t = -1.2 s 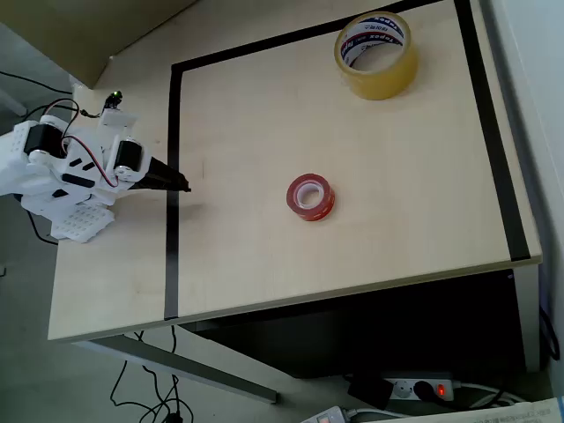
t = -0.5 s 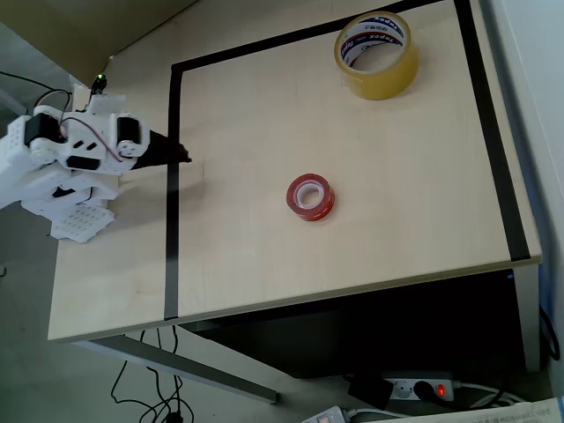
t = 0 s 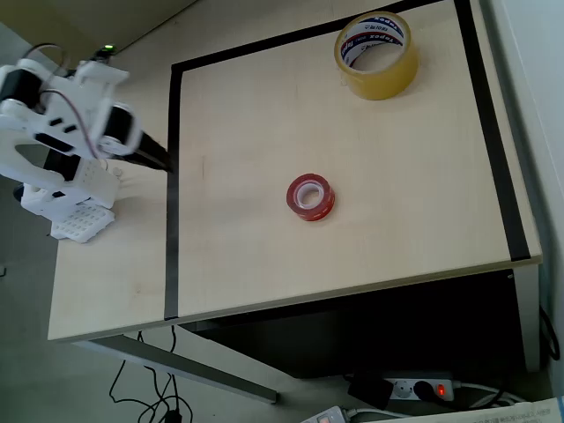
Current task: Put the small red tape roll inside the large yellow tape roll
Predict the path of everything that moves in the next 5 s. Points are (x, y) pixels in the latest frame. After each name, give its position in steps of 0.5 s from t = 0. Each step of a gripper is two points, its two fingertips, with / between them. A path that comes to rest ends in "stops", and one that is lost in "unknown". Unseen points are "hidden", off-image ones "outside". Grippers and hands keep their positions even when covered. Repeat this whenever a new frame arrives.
small red tape roll: (310, 197) (310, 197) (312, 189) (318, 153) (325, 116) (338, 43) (360, 24) (378, 49) (384, 57) stops
gripper: (173, 168)/(173, 168) (242, 193)/(282, 184) (267, 192)/(305, 183) (275, 211)/(306, 208) (306, 183)/(314, 180) (337, 19)/(338, 10) (362, 54)/(365, 46) (354, 67)/(368, 42) (281, 92)/(281, 92) (215, 104)/(215, 104) (181, 152)/(181, 152)

